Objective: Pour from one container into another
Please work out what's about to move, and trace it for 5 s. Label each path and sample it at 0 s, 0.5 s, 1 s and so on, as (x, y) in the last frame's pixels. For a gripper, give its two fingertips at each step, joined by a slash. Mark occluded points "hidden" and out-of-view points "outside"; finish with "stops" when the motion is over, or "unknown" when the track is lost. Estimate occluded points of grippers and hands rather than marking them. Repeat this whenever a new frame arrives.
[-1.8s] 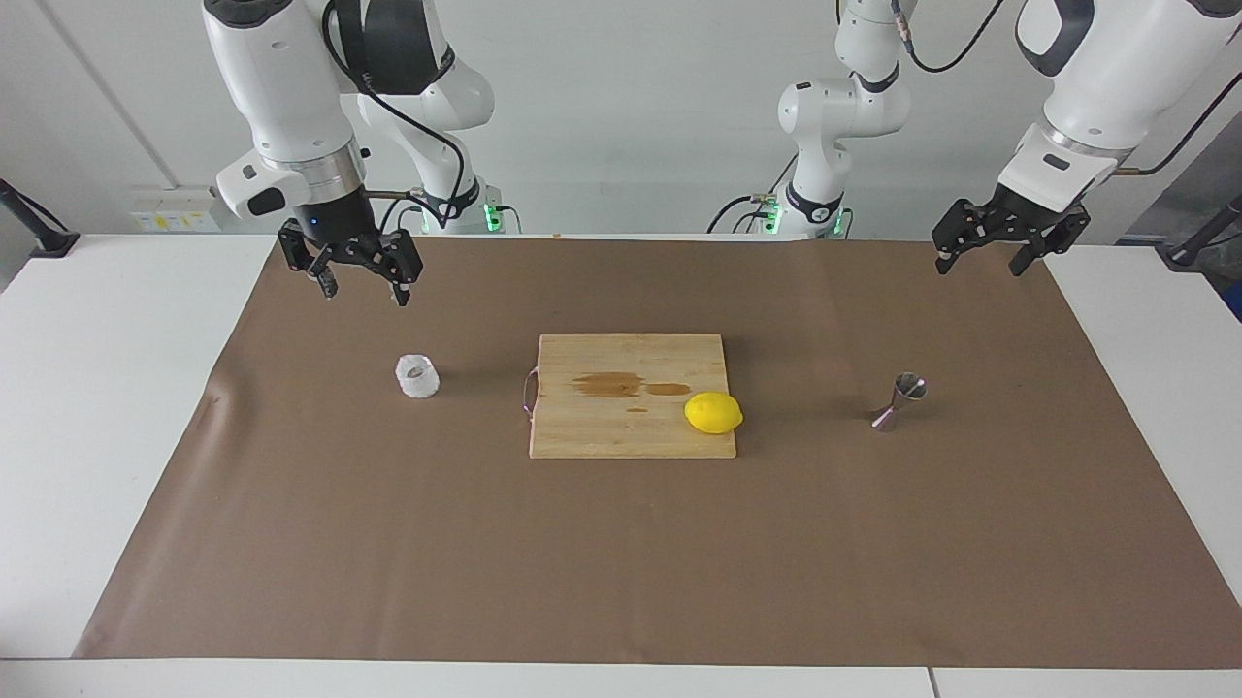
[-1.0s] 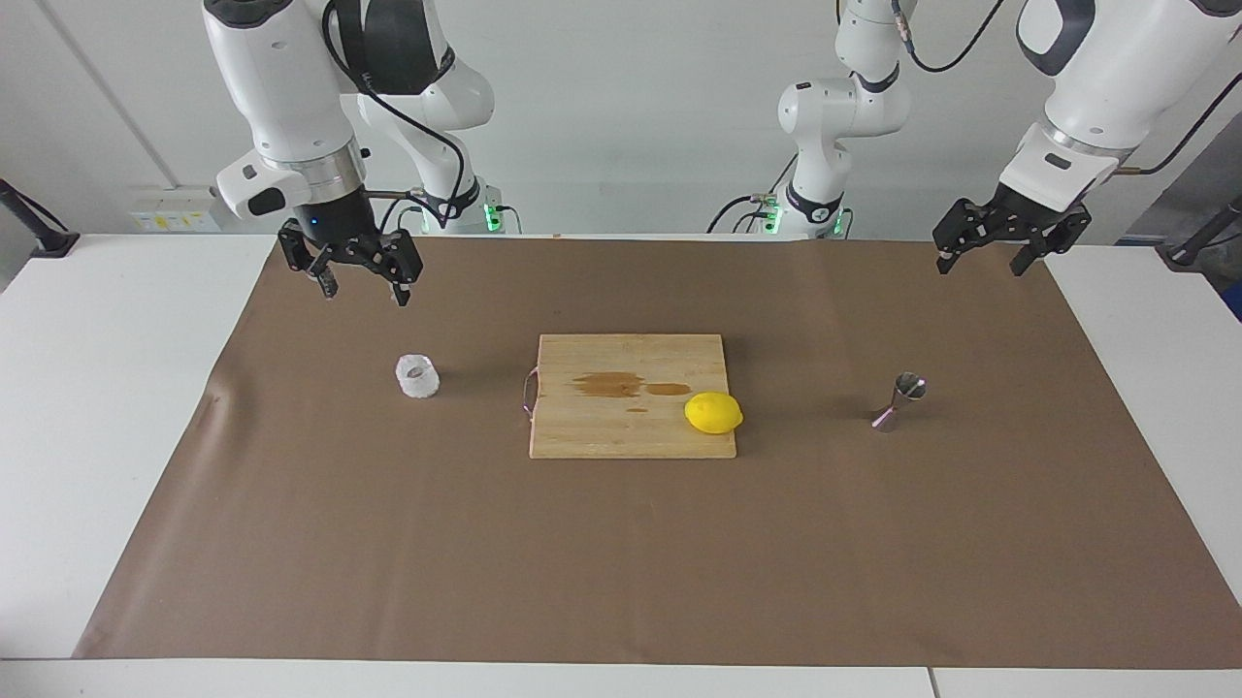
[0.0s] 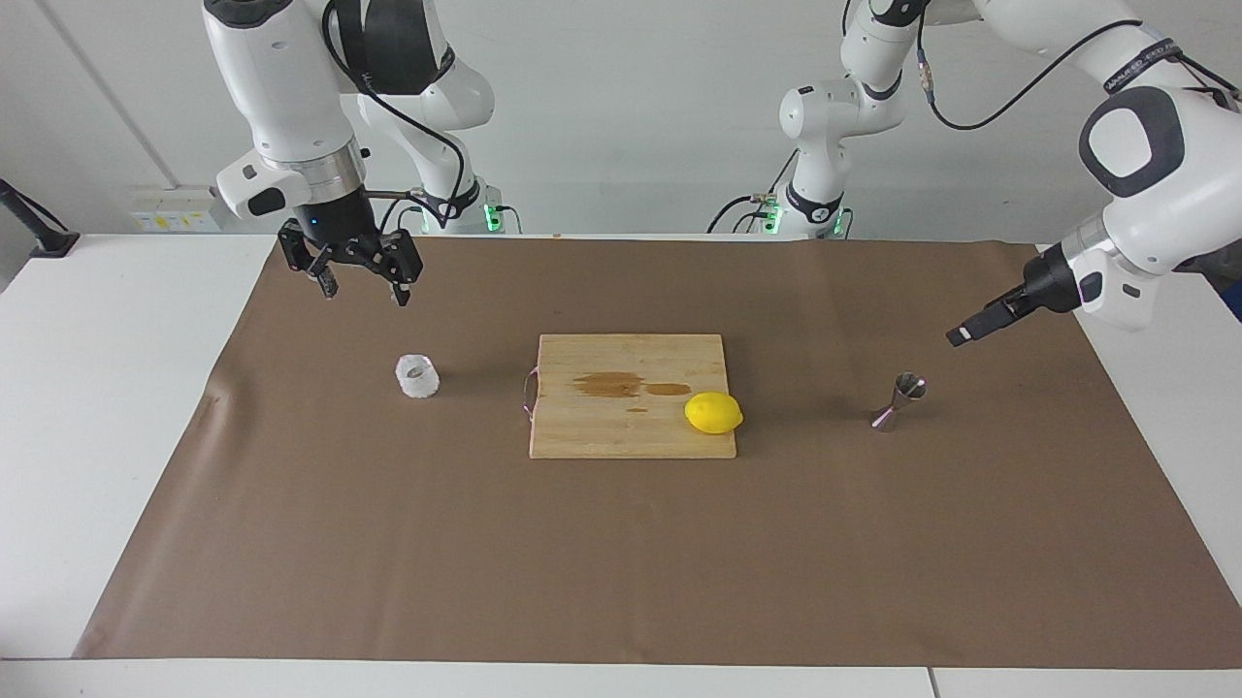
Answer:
robot's left gripper: (957, 340)/(990, 319) (959, 387)/(976, 354) (930, 410)/(944, 376) (913, 412)/(924, 376) (903, 413)/(914, 376) (897, 413)/(908, 377) (897, 411)/(907, 377) (897, 407)/(904, 381) (897, 403)/(902, 385) stops

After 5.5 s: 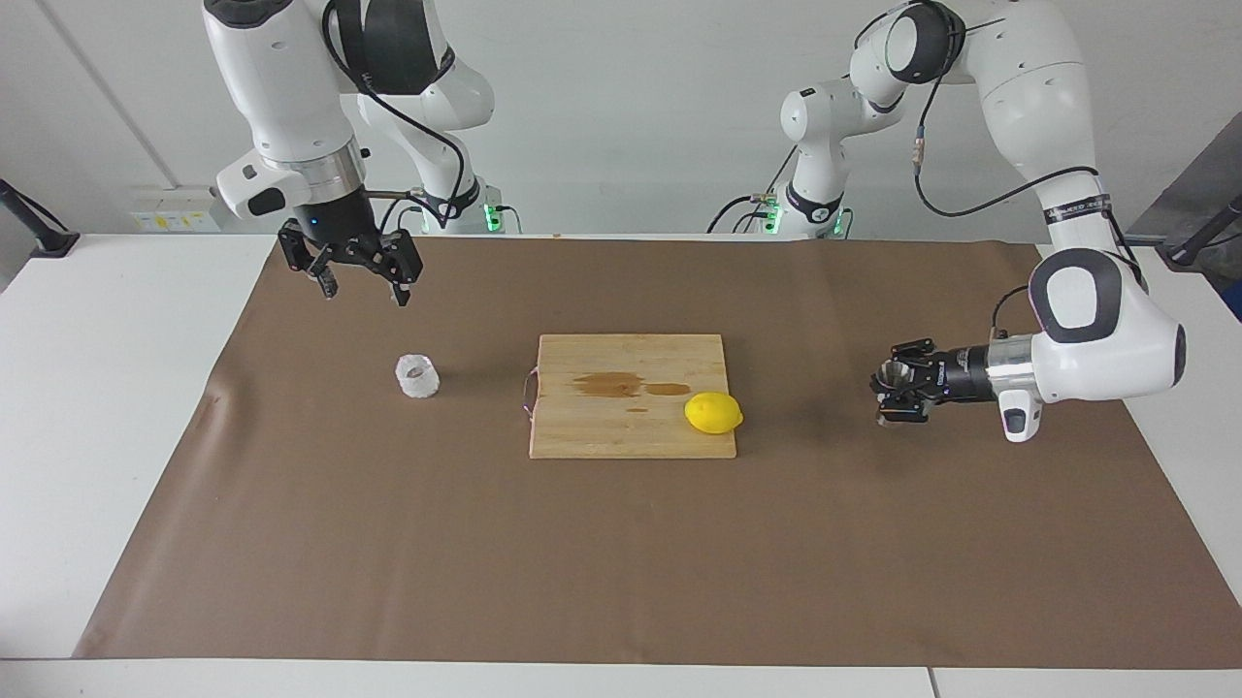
metal jigger: (891, 396) (812, 370) (734, 347) (658, 352) (622, 359) (609, 365) (611, 370) stops
robot's left gripper: (867, 390)/(869, 383) (796, 357)/(798, 350) (711, 333)/(715, 327) (639, 336)/(643, 330) (598, 348)/(603, 343) (584, 358)/(595, 344) (583, 363)/(595, 347) (585, 375)/(607, 345) (599, 384)/(628, 347) (671, 372)/(707, 339) (753, 372)/(796, 339)

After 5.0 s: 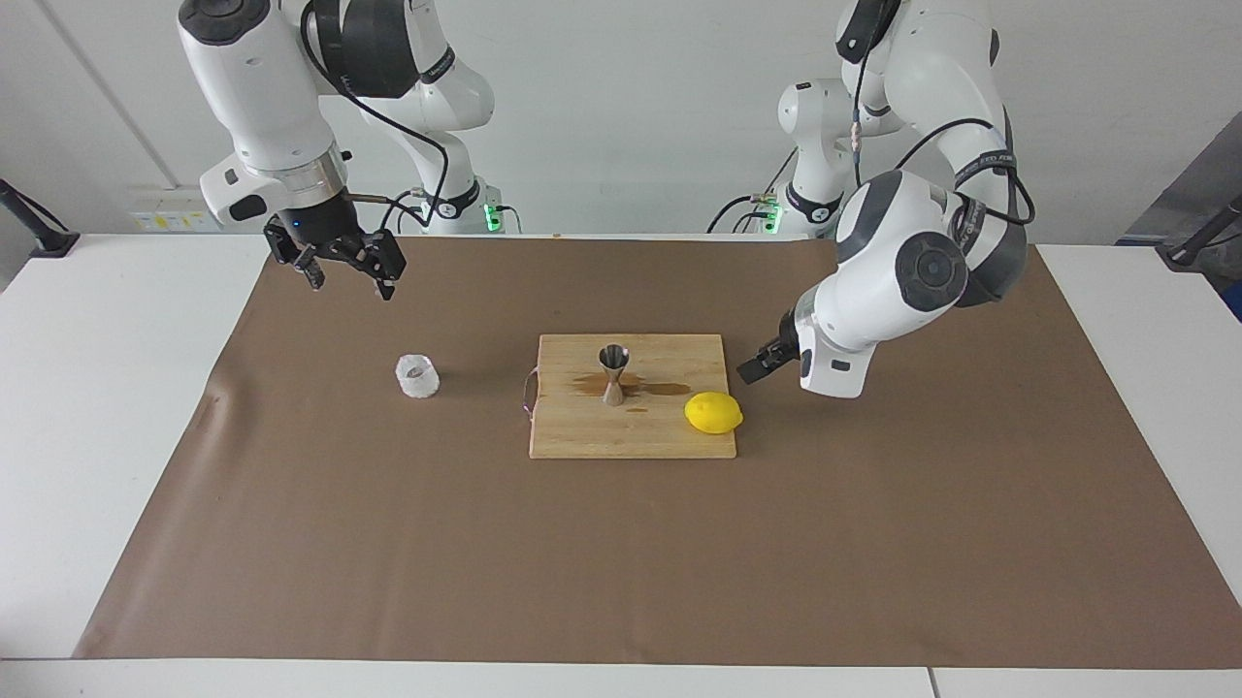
small translucent white cup: (417, 376) (417, 376) (417, 376) (417, 376) (417, 376) (417, 376) (417, 376) (417, 376) (418, 375) (425, 375) (444, 377)
robot's left gripper: (749, 372)/(792, 340) (821, 375)/(863, 337) (857, 373)/(899, 333) (910, 365)/(956, 329) (955, 348)/(1007, 316) (994, 324)/(1046, 300) (1009, 313)/(1062, 301) (1001, 314)/(1061, 306) (976, 292)/(1039, 286) (936, 276)/(1000, 274) (952, 265)/(1020, 260)
robot's right gripper: (321, 284)/(386, 294) (326, 305)/(394, 301) (353, 338)/(407, 307) (373, 371)/(405, 327) (381, 387)/(401, 342) (389, 391)/(403, 347) (402, 400)/(414, 358) (412, 403)/(422, 361) (425, 396)/(430, 370) (425, 397)/(430, 374) (450, 399)/(455, 376)

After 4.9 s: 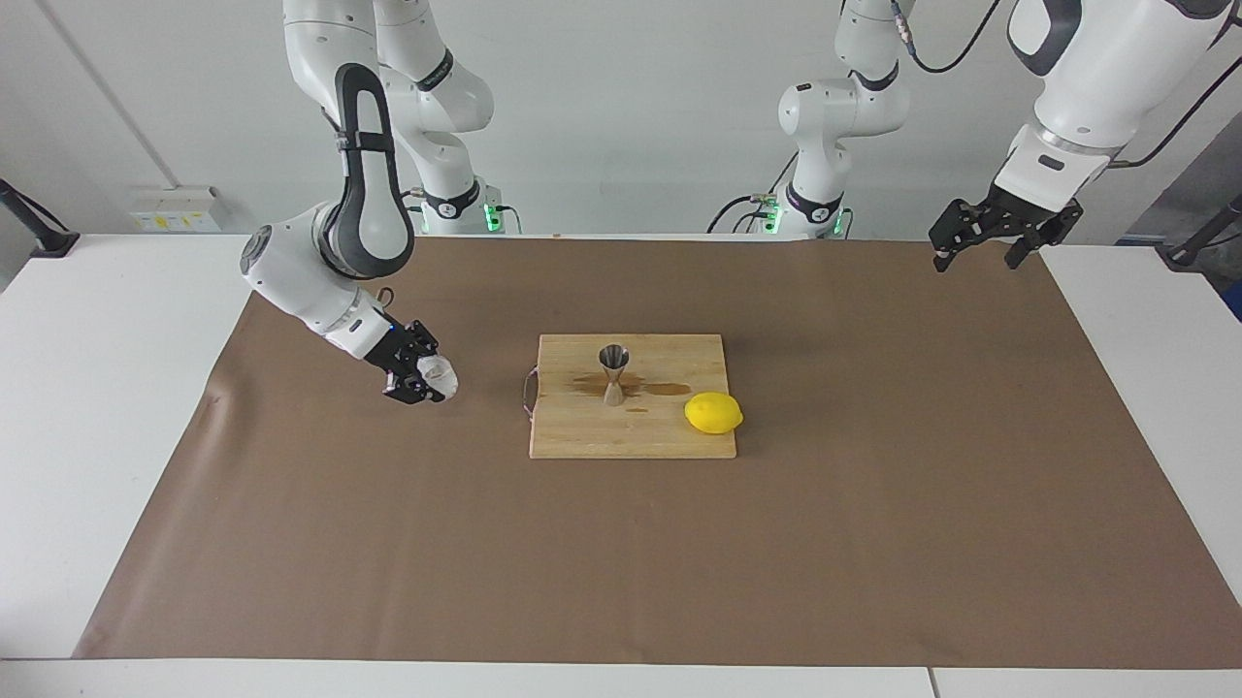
small translucent white cup: (437, 378) (472, 371) (509, 359) (547, 349) (569, 349) (578, 353) stops
robot's right gripper: (443, 399)/(448, 377) (478, 395)/(484, 371) (509, 385)/(517, 360) (544, 373)/(549, 348) (565, 377)/(567, 352) (580, 374)/(578, 351) stops

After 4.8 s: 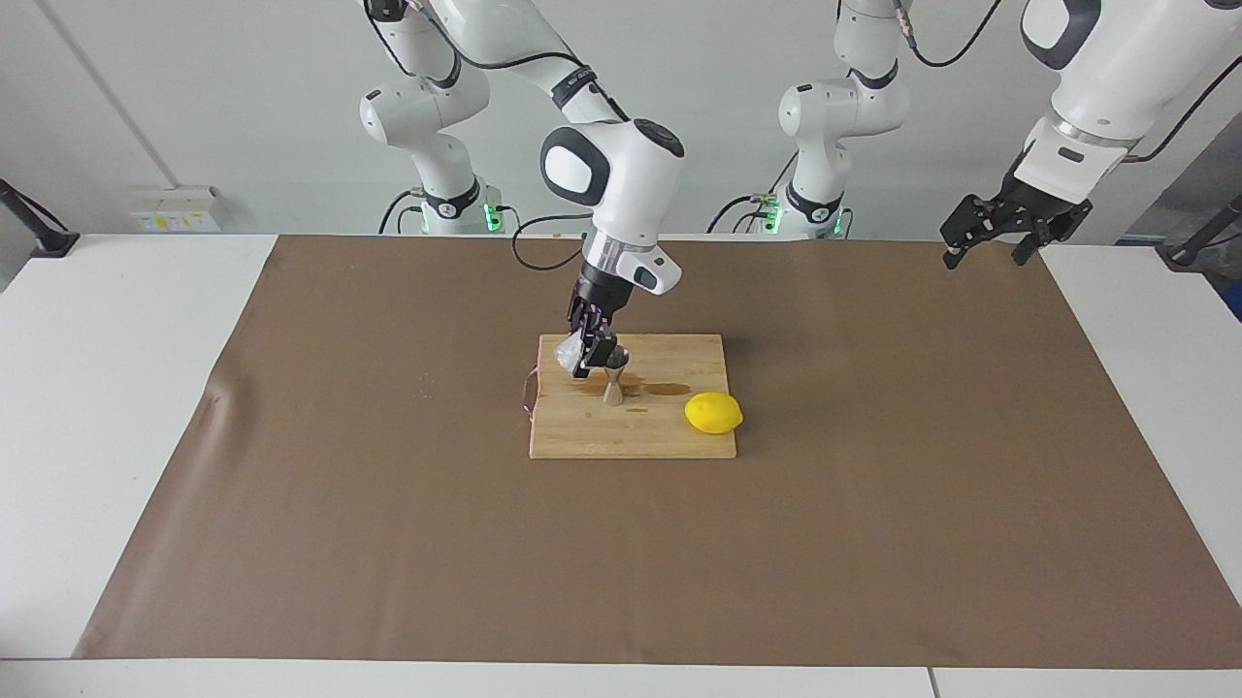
small translucent white cup: (578, 351) (580, 349) (577, 349) (581, 344) (582, 343) (584, 339) (578, 334) (559, 344) (523, 362) (468, 373) (431, 378)
robot's right gripper: (580, 377)/(572, 357) (585, 375)/(574, 356) (581, 377)/(568, 359) (587, 369)/(572, 352) (586, 369)/(572, 352) (589, 362)/(578, 345) (582, 358)/(575, 339) (561, 368)/(559, 346) (524, 389)/(524, 364) (469, 401)/(470, 376) (436, 400)/(438, 376)

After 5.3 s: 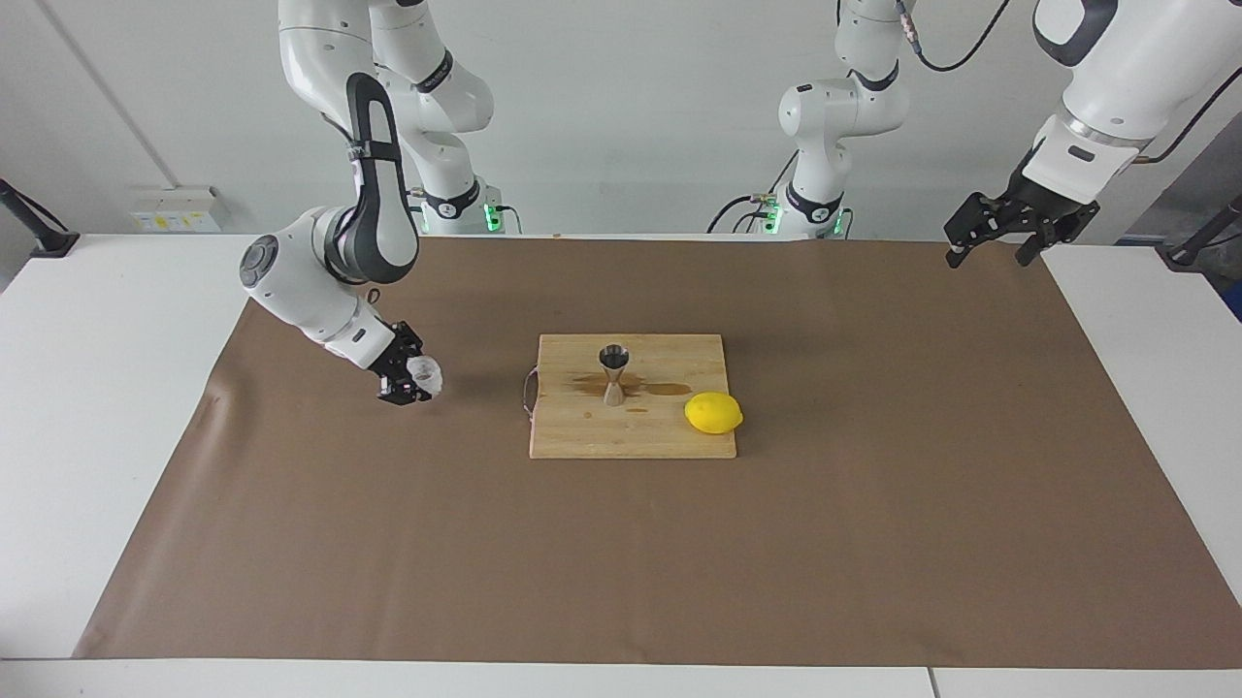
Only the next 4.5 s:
robot's right gripper: (428, 398)/(431, 375) (423, 397)/(427, 372) (413, 401)/(423, 357) (376, 373)/(406, 327) (358, 336)/(420, 303) (324, 290)/(398, 282) (298, 265)/(368, 268) (300, 258)/(369, 262) stops

